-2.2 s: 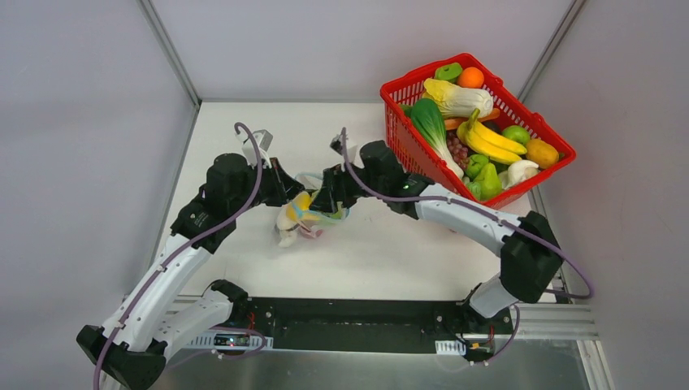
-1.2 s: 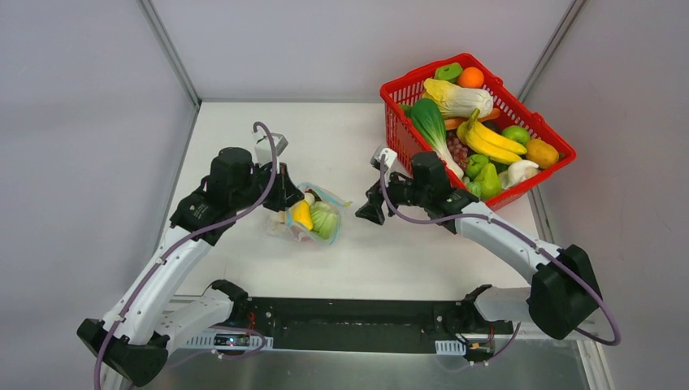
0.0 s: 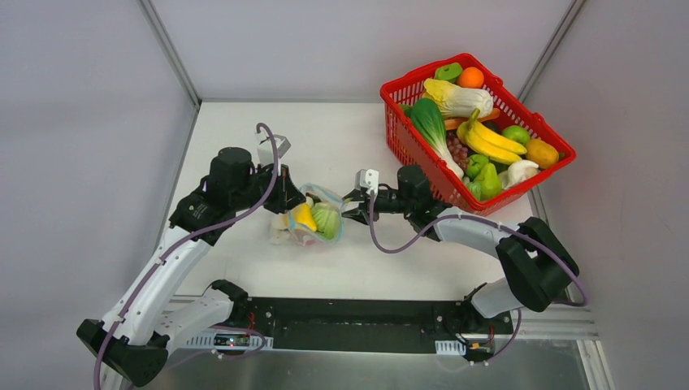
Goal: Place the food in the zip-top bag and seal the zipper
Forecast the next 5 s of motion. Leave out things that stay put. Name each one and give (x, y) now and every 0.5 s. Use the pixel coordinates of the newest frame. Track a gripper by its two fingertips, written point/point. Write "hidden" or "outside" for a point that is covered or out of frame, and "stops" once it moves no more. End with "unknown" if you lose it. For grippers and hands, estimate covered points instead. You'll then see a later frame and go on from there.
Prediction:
clear zip-top bag with blue zipper: (307, 215) (307, 218) (319, 213) (338, 201) (341, 202) (344, 203) (342, 204) (339, 206) (336, 208) stops
round green cabbage: (325, 219) (325, 216) (338, 213) (350, 203) (354, 209) (356, 211) (353, 214) (350, 219) (346, 223) stops
small yellow fruit: (305, 217) (303, 215) (304, 215) (318, 194) (326, 197) (330, 197) (326, 201) (319, 208) (316, 212) stops
robot's left gripper: (306, 198)/(306, 198) (305, 197)/(305, 197) (288, 191)/(296, 193) (264, 182)/(293, 191) (279, 189)/(303, 193) (304, 184)/(313, 188) (308, 188)/(308, 188) (305, 189)/(305, 189) stops
robot's right gripper: (340, 214)/(341, 201) (341, 206)/(341, 206) (351, 201)/(351, 201) (356, 183)/(356, 183) (363, 195)/(363, 195) (364, 196)/(364, 196) (368, 193)/(368, 193) (370, 184)/(382, 170) (436, 113)/(466, 119) (480, 149)/(497, 159) (481, 162)/(501, 173)

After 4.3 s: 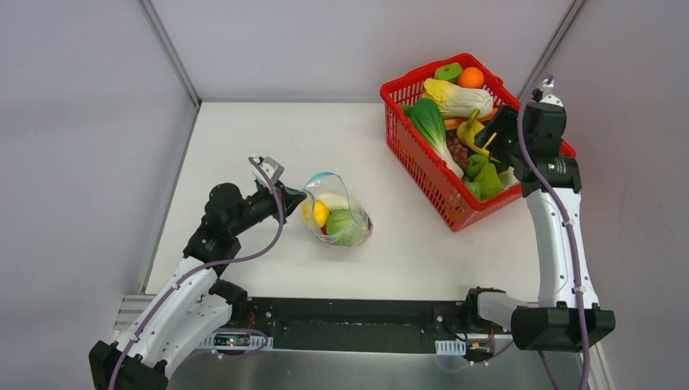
green pear: (488, 181) (488, 182) (488, 183) (467, 173) (426, 154) (339, 200) (337, 195) (331, 191) (329, 191) (324, 190) (322, 189)
robot's left gripper: (305, 193)/(305, 193) (305, 193)/(305, 193) (304, 195)/(304, 195) (304, 195)/(304, 195) (305, 194)/(305, 194) (305, 193)/(305, 193) (305, 191)/(305, 191) (304, 189)/(304, 189) (302, 187)/(302, 187) (297, 186)/(297, 186) (293, 184)/(293, 184)
robot's right gripper: (478, 135)/(498, 147) (481, 157)/(500, 168) (490, 170)/(499, 175) (498, 156)/(508, 162) (440, 128)/(447, 131) (326, 189)/(333, 183) (326, 184)/(334, 176) (320, 194)/(336, 175) (340, 166)/(345, 160) (396, 160)/(414, 155) (372, 217)/(381, 202)

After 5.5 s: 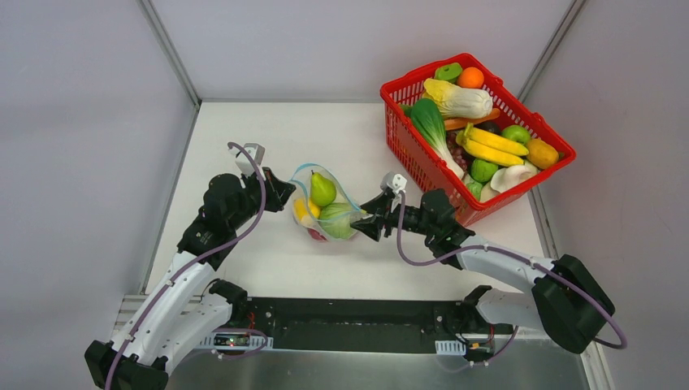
robot's right gripper: (350, 223)/(356, 209) (352, 209)/(354, 205) (355, 208)/(355, 208) (353, 216)/(360, 203) (357, 211)/(364, 202) (356, 214)/(364, 201) (356, 215)/(365, 202) (357, 214)/(364, 205) (358, 214)/(367, 201) (347, 225)/(352, 210) (339, 215)/(340, 211)

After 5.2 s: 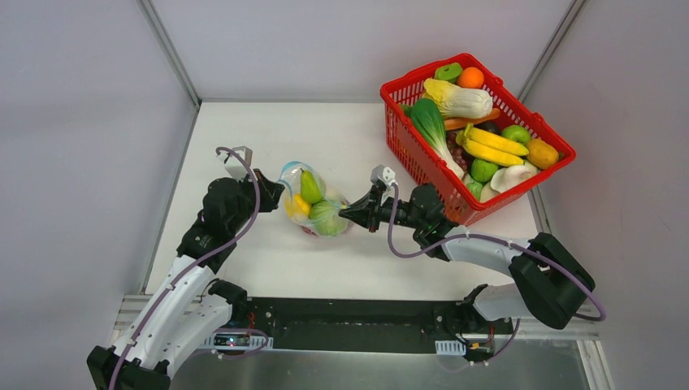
clear zip-top bag with blue zipper: (315, 201) (320, 199) (324, 199) (327, 202) (328, 203) (328, 204) (328, 205) (327, 206) (326, 209) stops
green pear: (310, 187) (313, 184) (317, 186) (321, 189) (320, 190) (321, 191) (321, 192) hidden hidden hidden (315, 203)
small yellow fruit: (298, 205) (304, 208) (306, 206) (308, 206) (308, 206) (308, 206) (308, 206) (306, 206) (306, 206) (308, 212) (305, 220)
robot's left gripper: (281, 185)/(281, 185) (264, 184)/(278, 184) (290, 159)/(311, 175) (345, 163)/(352, 183) (360, 176)/(361, 189) (362, 188)/(362, 188) (358, 187)/(358, 187) (350, 188)/(350, 188) (353, 195)/(353, 195) (351, 195)/(351, 195) (331, 192)/(331, 192)
robot's right gripper: (339, 212)/(339, 212) (352, 196)/(352, 196) (355, 194)/(355, 194) (354, 196)/(354, 196) (354, 196)/(354, 196) (355, 196)/(355, 196) (357, 194)/(357, 194) (356, 196)/(356, 196) (349, 201)/(354, 191) (351, 198)/(351, 198) (357, 196)/(357, 196)

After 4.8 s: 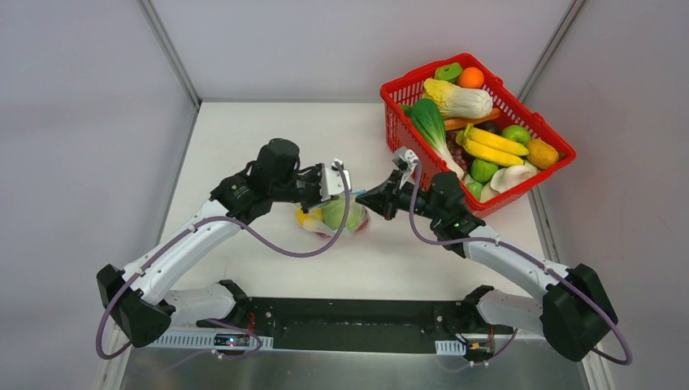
clear zip-top bag with blue zipper: (327, 211) (320, 217) (319, 219) (319, 220) (320, 220) (322, 216) (332, 213) (340, 210) (341, 206) (330, 171) (325, 214)
green pear: (319, 200) (312, 207) (313, 210) (315, 211) (315, 211) (316, 207) (319, 204) (325, 197) (328, 194) (316, 163) (311, 223)
round green cabbage: (341, 213) (337, 219) (337, 221) (338, 221) (339, 221) (341, 215) (348, 210) (356, 205) (359, 201) (350, 165) (344, 216)
small yellow fruit: (309, 215) (302, 226) (303, 229) (304, 229) (304, 229) (308, 227) (314, 226) (322, 222) (327, 218) (322, 186) (313, 215)
robot's left gripper: (337, 194)/(337, 194) (328, 194)/(328, 194) (332, 198)/(332, 198) (335, 201)/(335, 201) (335, 202)/(335, 202) (327, 197)/(327, 197) (314, 194)/(314, 194) (303, 197)/(303, 197) (286, 192)/(294, 204) (251, 162)/(285, 180) (223, 165)/(261, 171)
robot's right gripper: (357, 197)/(357, 197) (353, 204)/(361, 189) (347, 211)/(351, 190) (342, 212)/(344, 197) (341, 202)/(341, 200) (347, 193)/(347, 193) (359, 185)/(359, 185) (367, 180)/(367, 180) (369, 179)/(369, 179) (344, 144)/(344, 144) (347, 223)/(350, 216)

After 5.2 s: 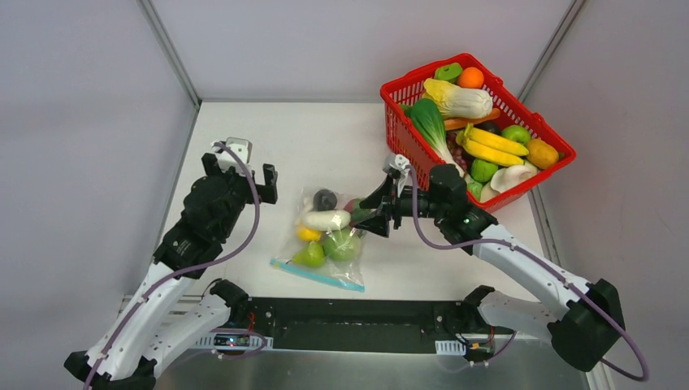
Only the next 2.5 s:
robot's left gripper: (237, 165)/(274, 171) (262, 179)/(294, 183) (241, 191)/(272, 181) (220, 188)/(251, 172) (214, 181)/(247, 167) (223, 177)/(257, 168)
robot's right gripper: (354, 224)/(359, 206) (336, 225)/(346, 216) (349, 171)/(373, 162) (398, 126)/(424, 132) (423, 123)/(450, 134) (413, 138)/(439, 141)

